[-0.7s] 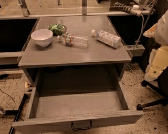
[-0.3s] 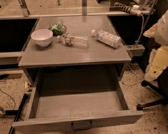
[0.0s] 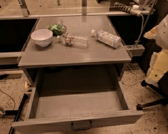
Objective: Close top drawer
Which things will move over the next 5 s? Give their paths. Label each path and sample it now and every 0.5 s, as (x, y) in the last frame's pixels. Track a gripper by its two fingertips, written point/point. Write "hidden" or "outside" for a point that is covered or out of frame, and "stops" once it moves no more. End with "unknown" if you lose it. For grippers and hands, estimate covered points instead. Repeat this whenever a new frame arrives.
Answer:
gray drawer with black handle: (78, 99) (78, 99) (78, 99) (78, 99) (78, 99) (78, 99) (78, 99) (78, 99) (78, 99) (78, 98) (78, 93)
robot gripper with yellow fingers: (144, 36)/(148, 82) (140, 52)/(145, 98) (136, 78)/(139, 106) (132, 100)/(133, 108) (129, 105)/(129, 109) (118, 119)/(118, 122) (112, 124)/(113, 127) (110, 125)/(111, 128) (110, 122)/(112, 131) (110, 116)/(112, 133) (107, 106)/(108, 132)

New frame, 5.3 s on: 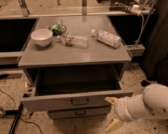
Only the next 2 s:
gray drawer with black handle: (77, 88) (77, 86) (77, 84) (76, 81) (76, 79)
robot gripper with yellow fingers: (105, 99)/(104, 131) (102, 95)/(102, 105) (101, 92)/(101, 95) (102, 90)/(102, 92) (102, 87)/(102, 90)

